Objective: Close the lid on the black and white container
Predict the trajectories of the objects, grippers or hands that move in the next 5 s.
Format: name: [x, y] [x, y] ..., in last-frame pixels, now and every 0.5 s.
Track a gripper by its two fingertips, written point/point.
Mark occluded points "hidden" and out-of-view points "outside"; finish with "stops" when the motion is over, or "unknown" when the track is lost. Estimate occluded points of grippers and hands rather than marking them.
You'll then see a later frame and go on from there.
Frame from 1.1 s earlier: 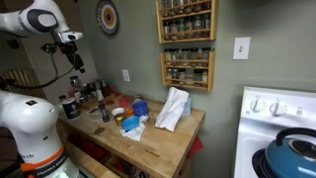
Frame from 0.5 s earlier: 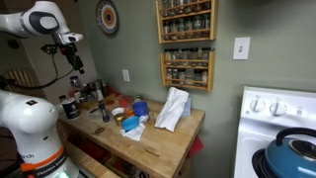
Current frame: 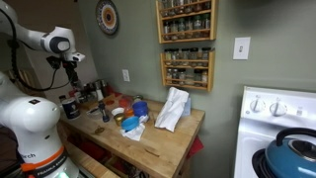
gripper: [76, 86]/[72, 81] [76, 88]/[72, 83] [71, 92]/[68, 86] [67, 98]/[64, 91] [67, 99]/[65, 92] stops

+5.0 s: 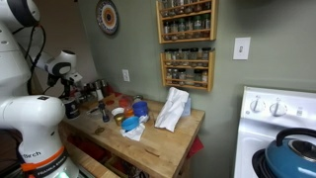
gripper: [67, 99]/[67, 92] [69, 99]/[68, 92] [68, 96]/[67, 93] [66, 97]/[66, 97] [67, 99]/[67, 99] [68, 99]/[68, 99] stops

